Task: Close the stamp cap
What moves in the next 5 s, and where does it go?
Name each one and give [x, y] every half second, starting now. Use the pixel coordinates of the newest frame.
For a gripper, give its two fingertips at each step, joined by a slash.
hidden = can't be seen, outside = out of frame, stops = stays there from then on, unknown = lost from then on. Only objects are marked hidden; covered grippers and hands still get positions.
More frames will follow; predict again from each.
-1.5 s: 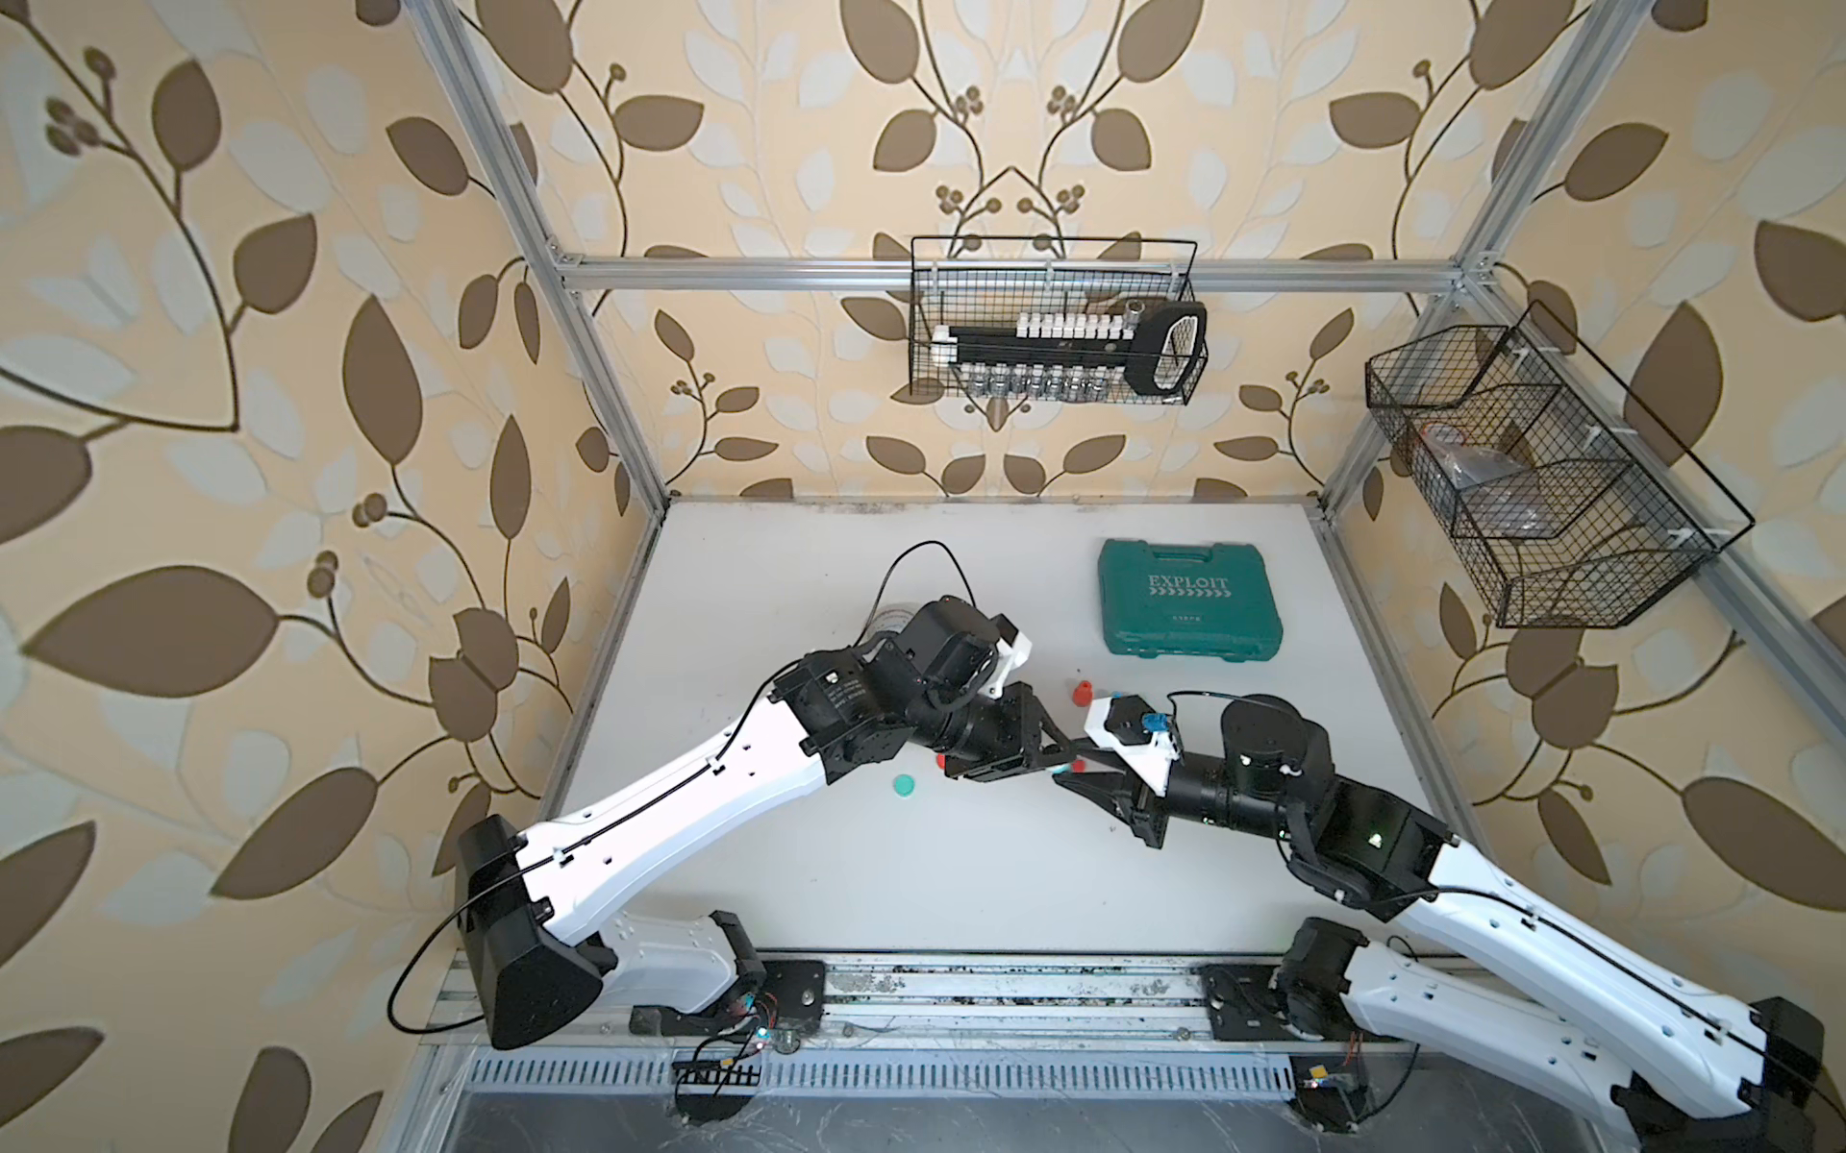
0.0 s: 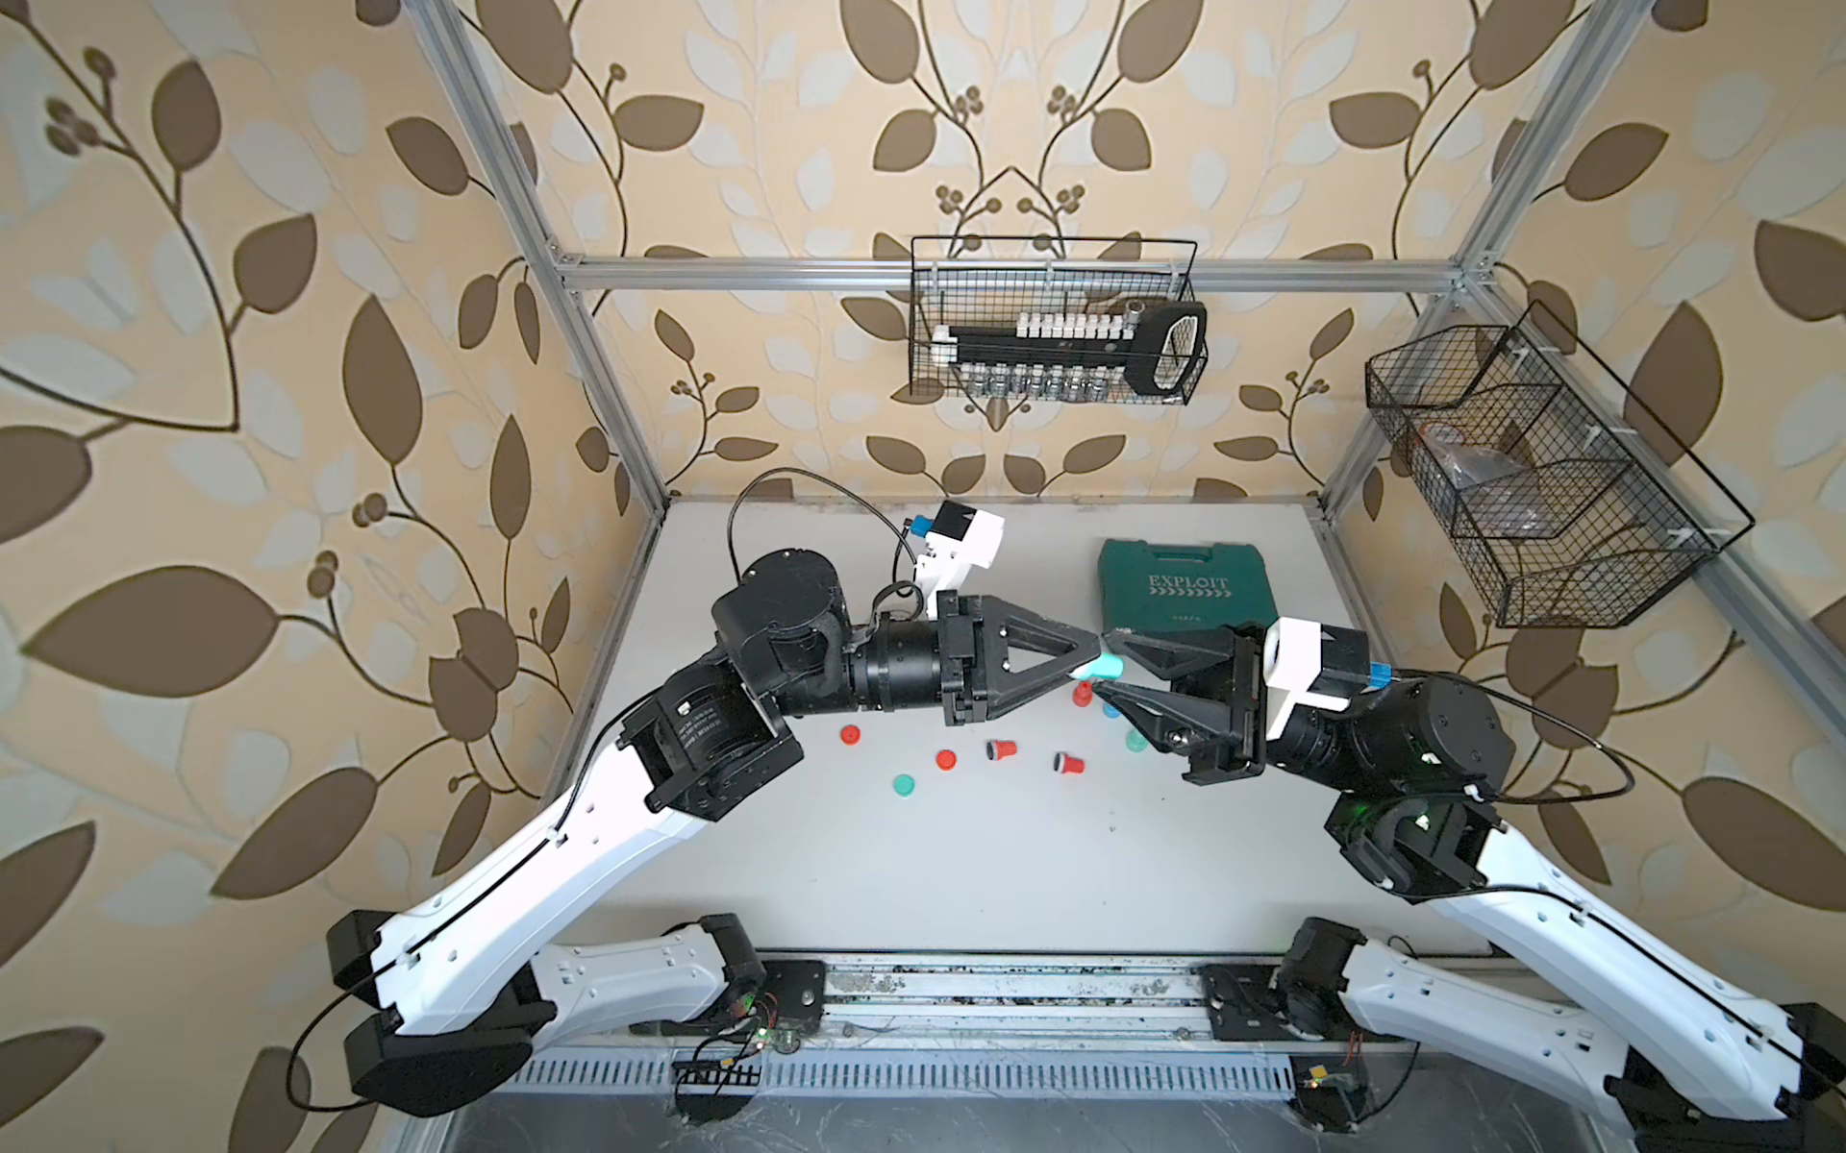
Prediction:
green stamp: [1099, 669] [1099, 665] [1099, 661] [1096, 659] [1094, 654] [1086, 645] [1060, 661] [1057, 673] [1064, 672] [1064, 672] [1139, 643]
robot's left gripper: [1091, 657]/[1097, 647] [1091, 650]/[1095, 639] [1091, 650]/[1095, 639] [1091, 650]/[1095, 638] [1060, 661]/[1077, 640] [908, 687]/[948, 679] [877, 775]/[912, 776] [896, 787]/[896, 787] [908, 783]/[908, 783] [909, 788]/[910, 788] [1007, 838]/[1007, 838]
robot's right gripper: [1100, 675]/[1106, 637] [1082, 665]/[1085, 644] [1085, 665]/[1088, 641] [1089, 661]/[1091, 644] [1084, 661]/[1085, 650] [1088, 649]/[1092, 642] [1055, 667]/[1061, 663] [1060, 678]/[1065, 675] [1069, 677]/[1074, 674] [1071, 676]/[1076, 673] [1136, 649]/[1142, 648]

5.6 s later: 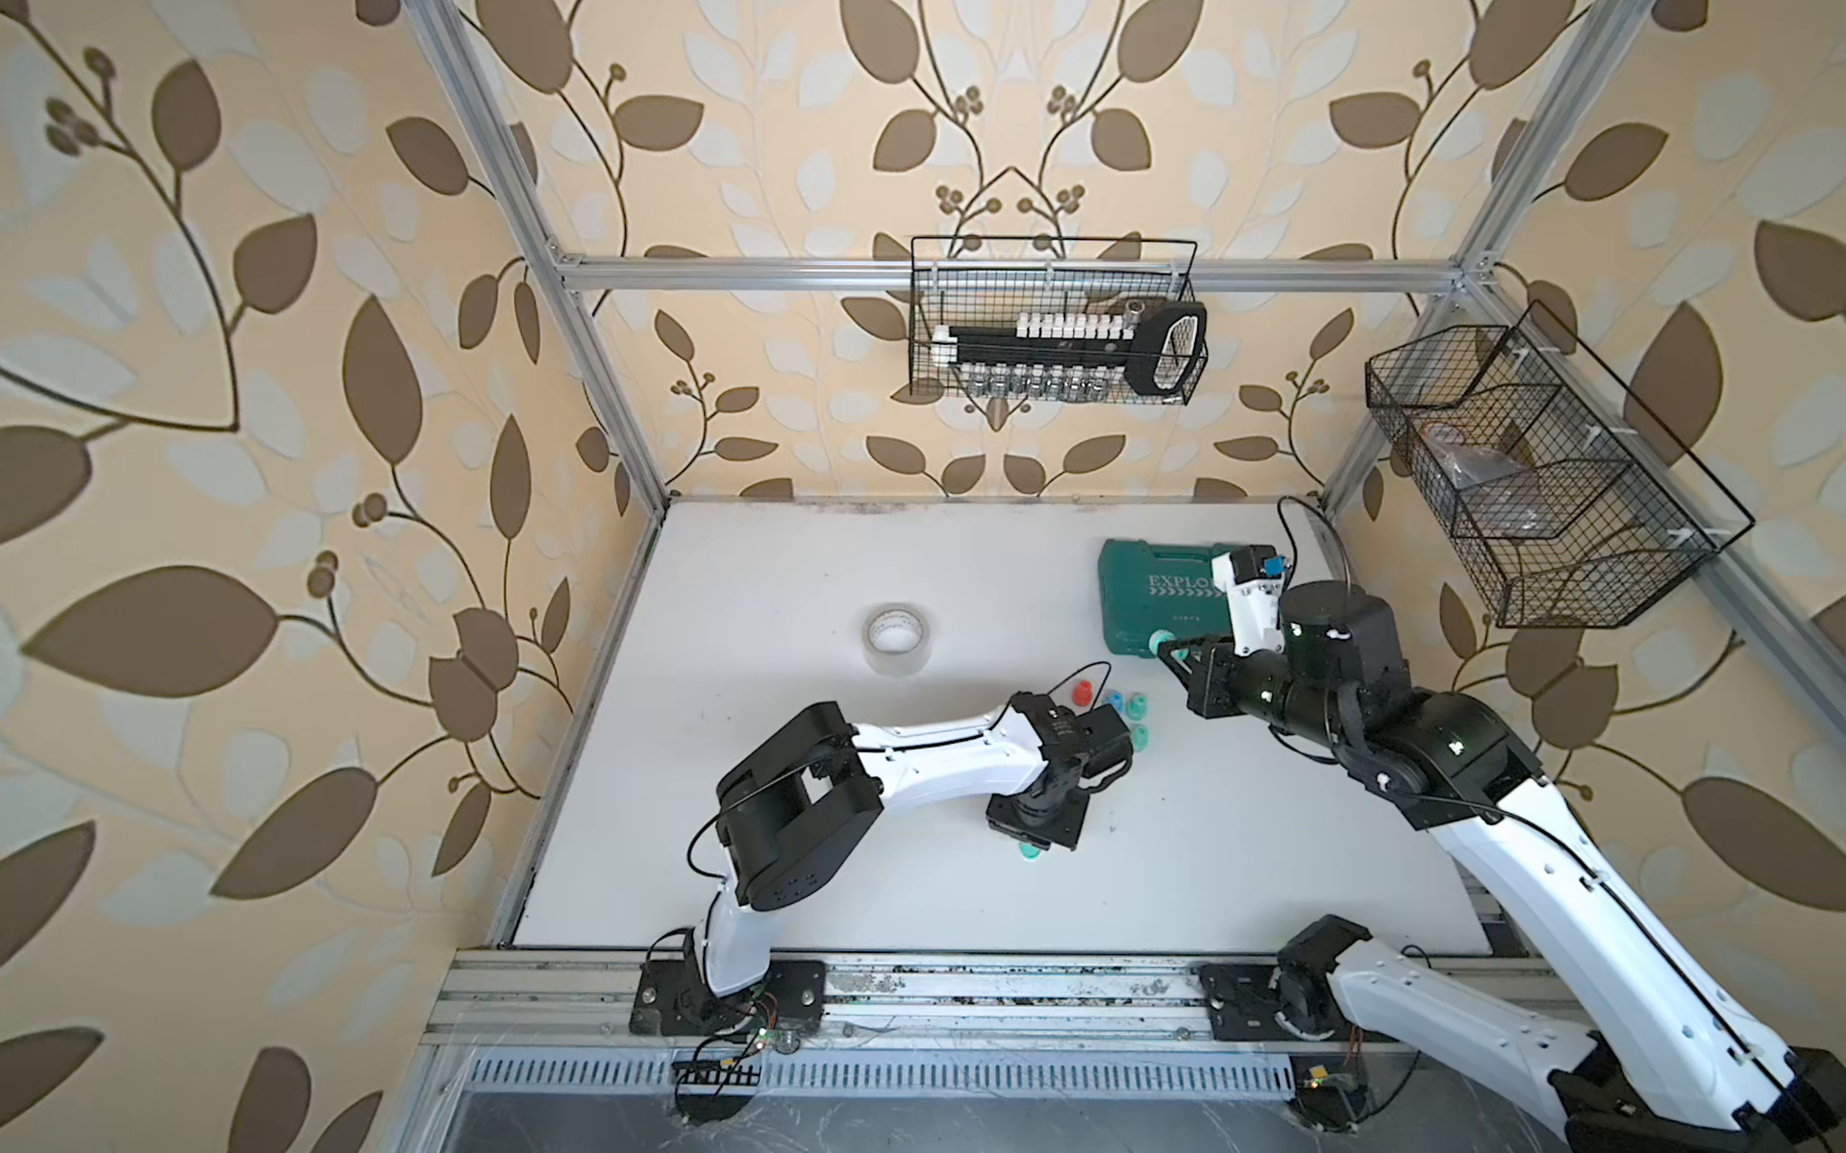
green stamp: [1162, 646] [1122, 715] hidden hidden hidden hidden hidden hidden hidden hidden hidden
robot's left gripper: [1037, 837]/[1038, 837] [936, 754]/[938, 754] [835, 734]/[852, 730] stops
robot's right gripper: [1166, 650]/[1173, 650] [1114, 718]/[1120, 717] [1052, 821]/[1058, 819] [1032, 847]/[1038, 843] stops

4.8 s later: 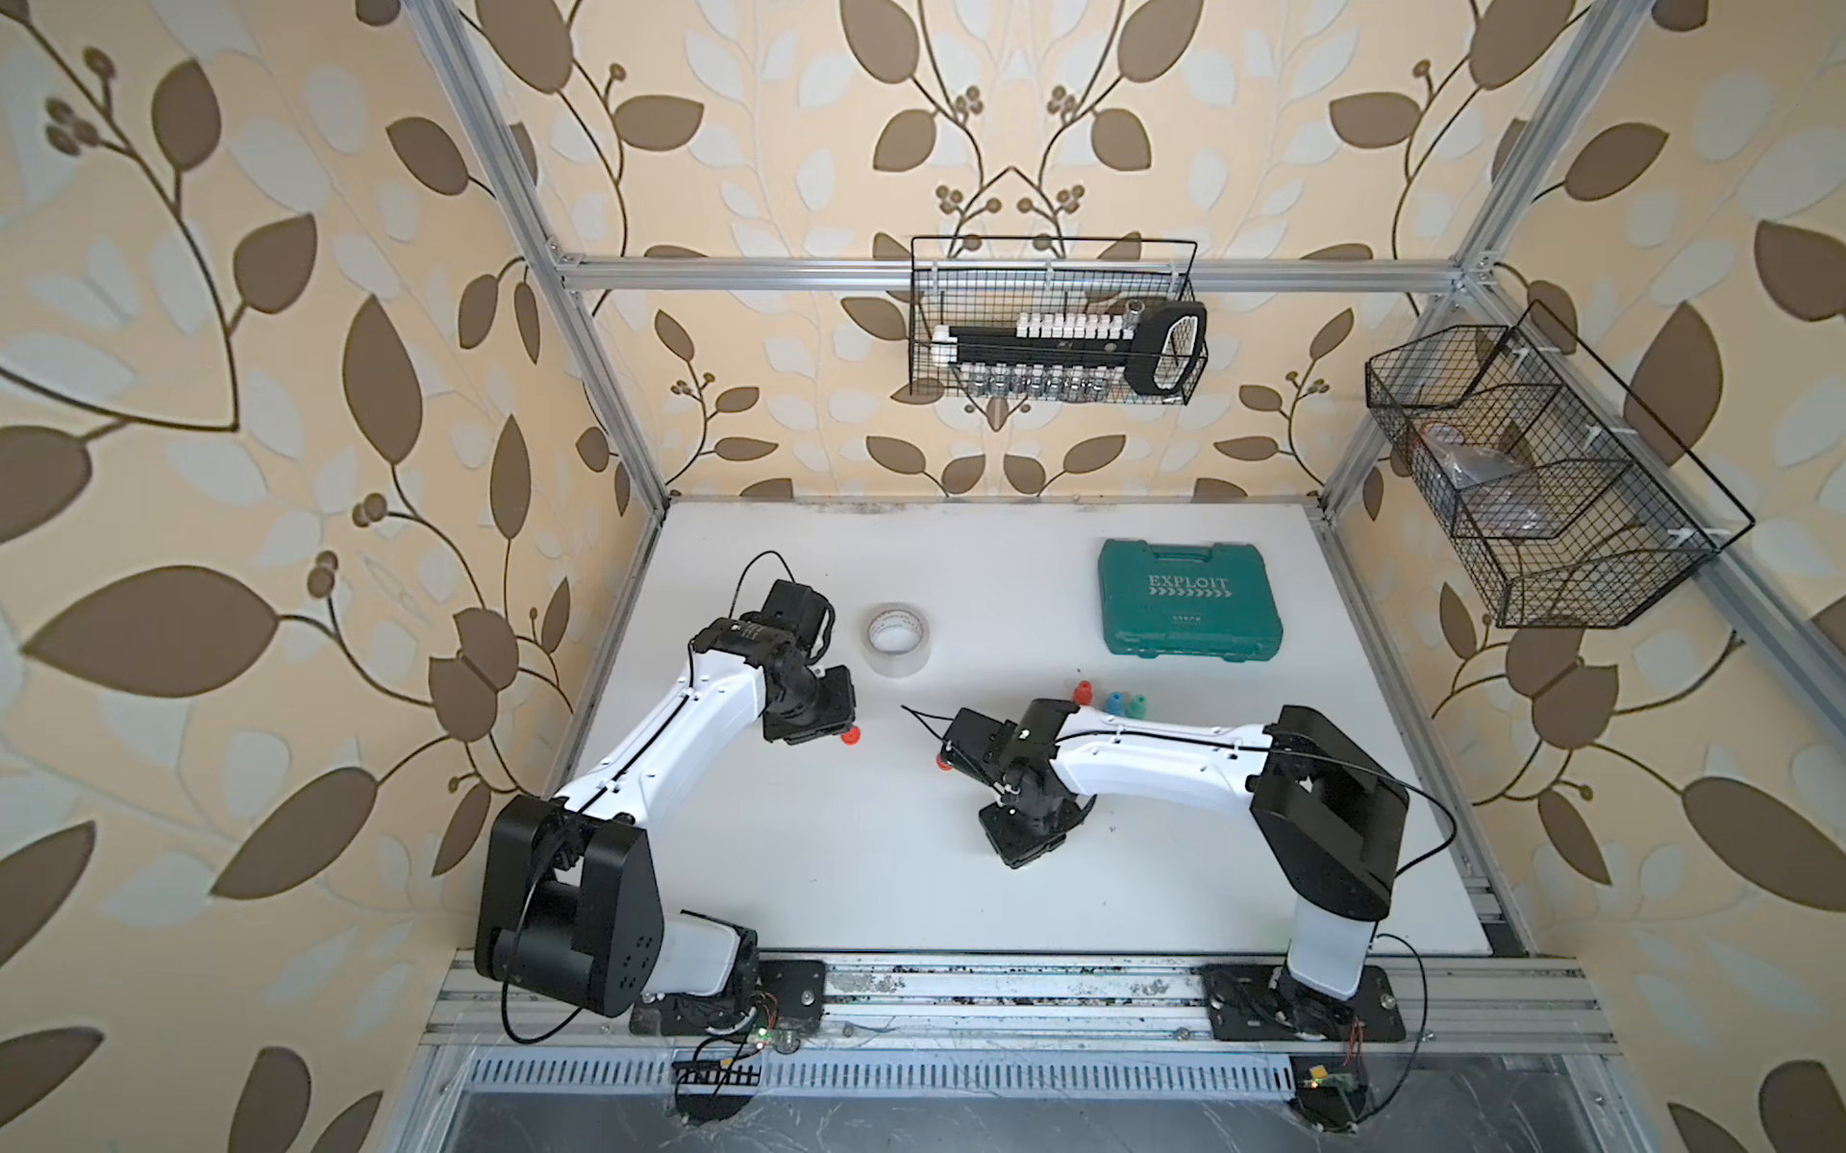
red stamp: hidden hidden [1067, 764] [1067, 764] [1067, 764] [1067, 764] [1067, 764] [1067, 764] [1059, 756] [1035, 747] [1009, 745]
robot's left gripper: [828, 729]/[850, 724] [828, 730]/[850, 725] [828, 731]/[850, 725] [827, 731]/[850, 725] [827, 731]/[851, 725] [827, 731]/[851, 725] [827, 731]/[851, 725] [827, 731]/[851, 725] [829, 731]/[852, 725] [877, 732]/[902, 724] [962, 720]/[990, 709]
robot's right gripper: [1026, 855]/[1032, 852] [1078, 821]/[1084, 819] [1149, 768]/[1155, 767] [1142, 768]/[1159, 765] [1103, 748]/[1120, 739] [1082, 762]/[1092, 743] [1076, 770]/[1082, 753] [1073, 773]/[1078, 760] [1073, 768]/[1074, 763] [1043, 755]/[1044, 748] [1018, 760]/[1018, 752]

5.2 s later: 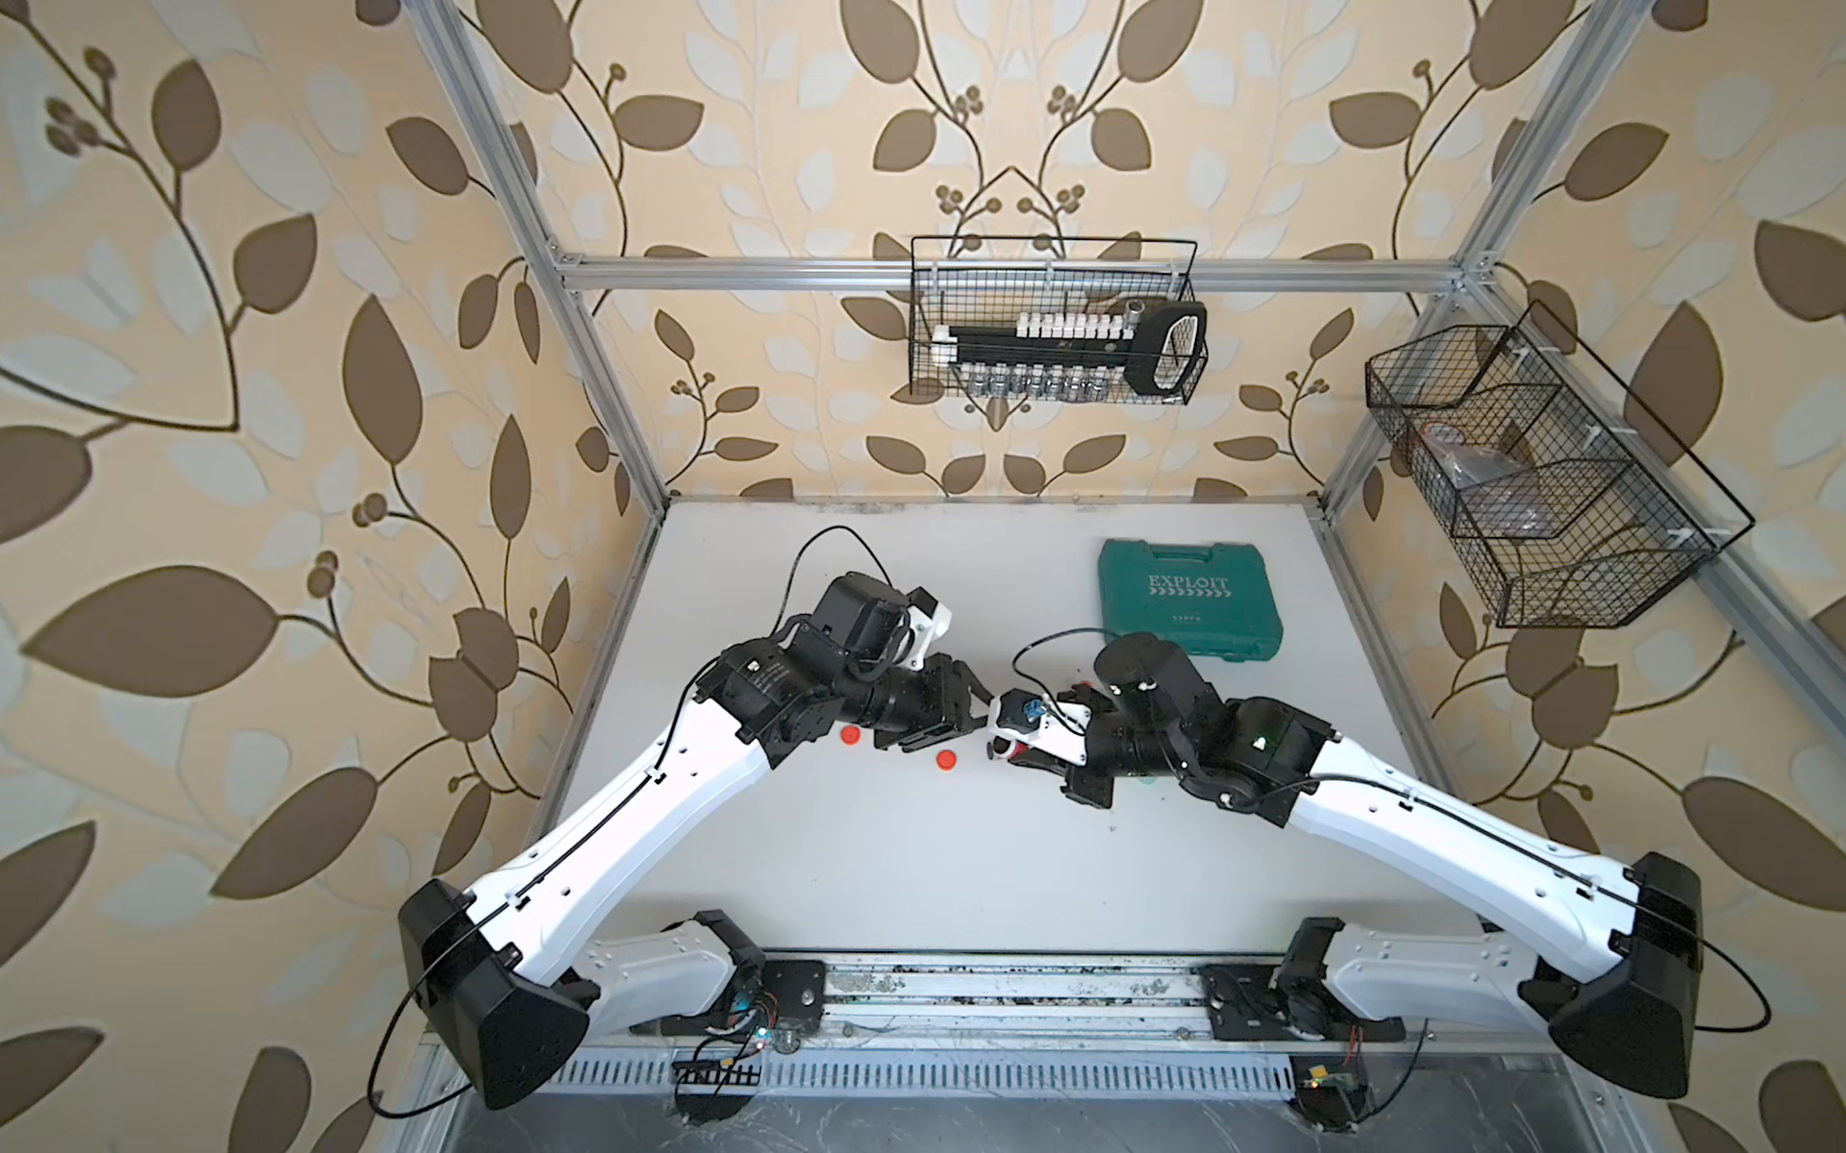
red stamp: [1004, 744] hidden hidden hidden hidden hidden [1043, 671] [1056, 655] [1056, 680] stops
robot's left gripper: [973, 724]/[1002, 713] [990, 731]/[1019, 722] [999, 731]/[1023, 723] [1000, 734]/[1022, 726] [1009, 733]/[1029, 723] [1011, 731]/[1027, 724] [1027, 669]/[1040, 663] [1039, 662]/[1046, 658] [1036, 685]/[1039, 682] stops
robot's right gripper: [1014, 754]/[1015, 746] [1011, 738]/[1012, 730] [1013, 738]/[1015, 729] [1012, 736]/[1014, 728] [1019, 731]/[1021, 723] [1016, 735]/[1020, 720] [1069, 730]/[1092, 666] [1077, 733]/[1090, 660] [1067, 717]/[1073, 661] [1050, 693]/[1054, 659] [1043, 690]/[1046, 659]

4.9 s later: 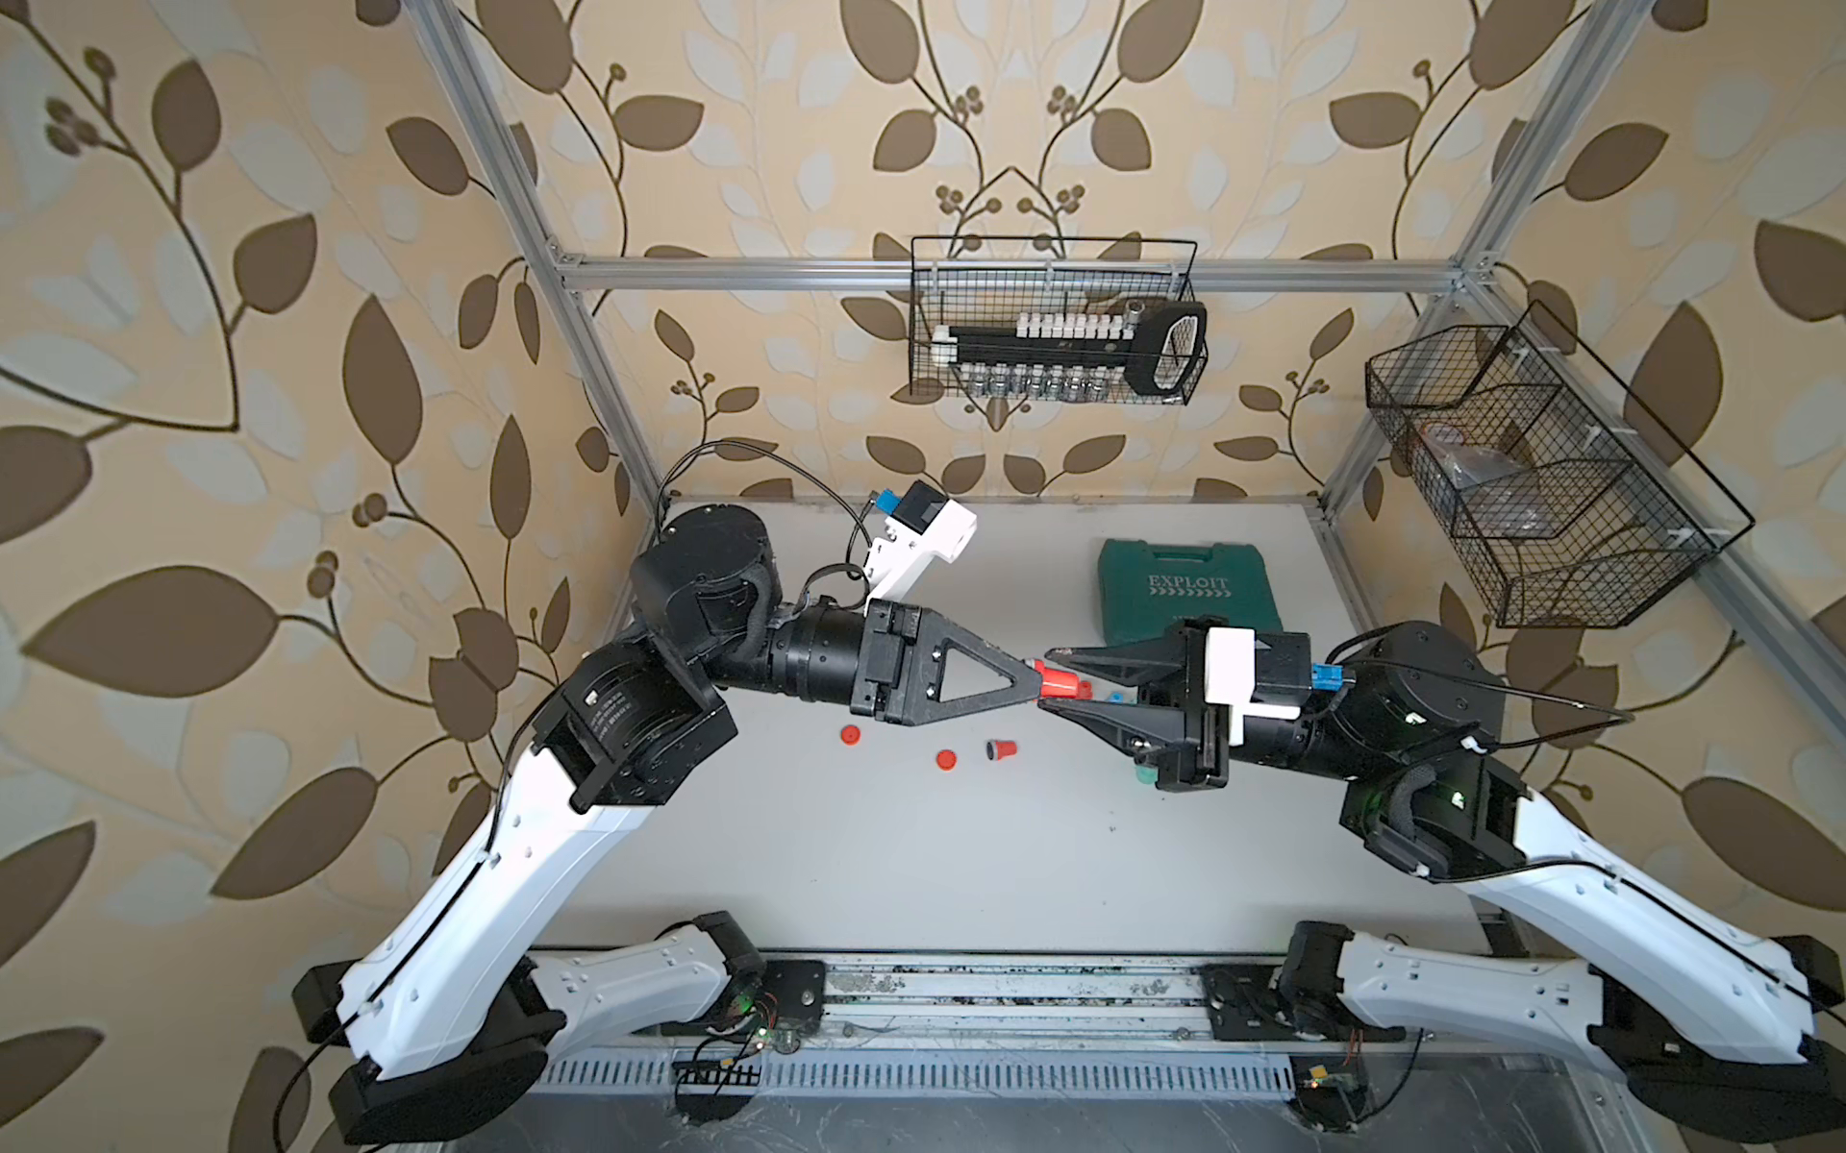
red stamp: [1053, 680] [1053, 677] [1050, 667] [1080, 667] [1113, 668] [1145, 669] [1142, 669] [1139, 669] [1135, 669] [1136, 662] [1146, 658]
red stamp cap: [946, 758] [946, 758] [946, 758] [946, 758] [946, 758] [946, 758] [946, 758] [946, 758] [946, 804] [992, 853] [1004, 862]
robot's left gripper: [1037, 686]/[1039, 684] [1037, 685]/[1039, 682] [1024, 679]/[1034, 675] [975, 671]/[1007, 667] [969, 722]/[986, 723] [951, 755]/[953, 756] [943, 759]/[943, 759] [947, 761]/[947, 761] [943, 792]/[943, 792] [1001, 860]/[1001, 860] [1012, 814]/[1014, 815]
robot's right gripper: [1045, 691]/[1048, 658] [1043, 683]/[1044, 669] [1043, 675]/[1045, 662] [1107, 639]/[1112, 631] [1137, 666]/[1142, 661] [1144, 672]/[1149, 667] [1141, 674]/[1146, 669] [1139, 674]/[1145, 669] [1137, 674]/[1142, 669] [1133, 672]/[1138, 667] [1157, 648]/[1163, 645]

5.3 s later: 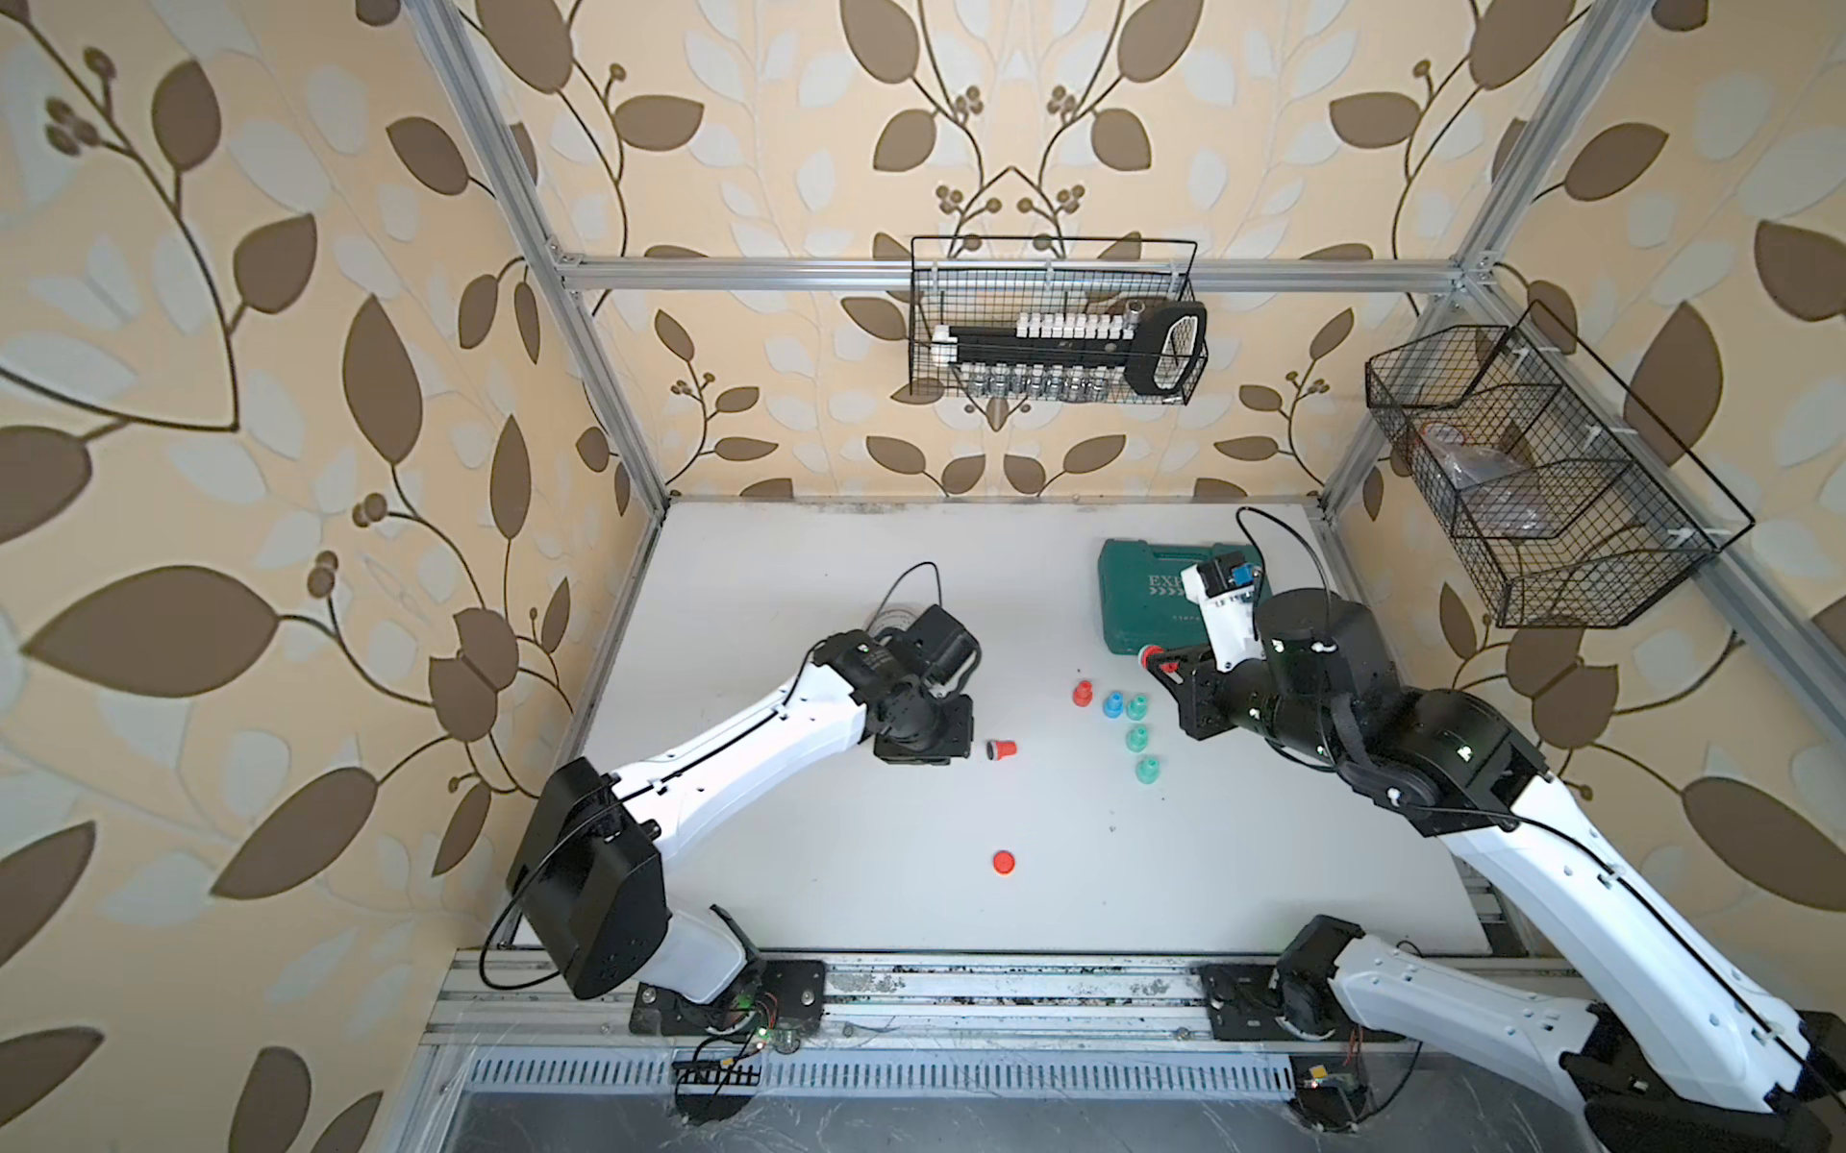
red stamp: [1154, 657] [1119, 724] hidden hidden hidden hidden hidden hidden hidden hidden hidden
robot's left gripper: [947, 750]/[950, 750] [842, 708]/[844, 707] stops
robot's right gripper: [1155, 662]/[1162, 660] [1085, 769]/[1091, 766] [1028, 847]/[1033, 843] [1002, 862]/[1008, 858] stops

